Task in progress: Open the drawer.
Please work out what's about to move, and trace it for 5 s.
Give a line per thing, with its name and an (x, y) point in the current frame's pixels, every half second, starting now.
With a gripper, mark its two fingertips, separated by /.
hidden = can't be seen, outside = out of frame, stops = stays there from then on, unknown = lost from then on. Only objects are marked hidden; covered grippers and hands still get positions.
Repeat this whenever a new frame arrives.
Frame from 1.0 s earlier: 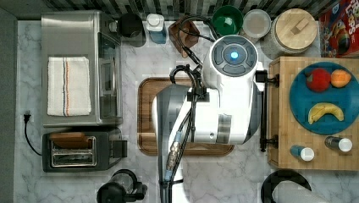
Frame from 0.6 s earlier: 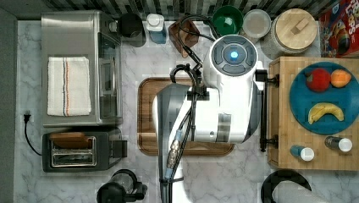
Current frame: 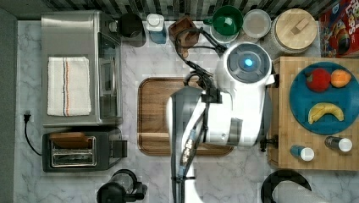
gripper: (237, 98)/(211, 85) (265, 104)/(238, 97) (293, 109)/(266, 103) (295, 104)/(268, 98) (280, 104)/(254, 100) (273, 110)/(249, 107) (273, 113)/(249, 110) (270, 117)/(247, 114) (269, 118)/(246, 114) (269, 117)/(246, 112) (262, 116)/(240, 109)

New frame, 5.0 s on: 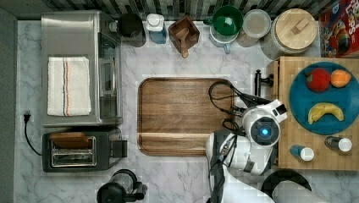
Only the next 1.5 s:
wooden drawer with black handle: (304, 112) (279, 111) (254, 111) (253, 111)
gripper: (262, 116)/(240, 109) (231, 107)/(209, 103) (208, 109)/(186, 106) (208, 109)/(185, 106)

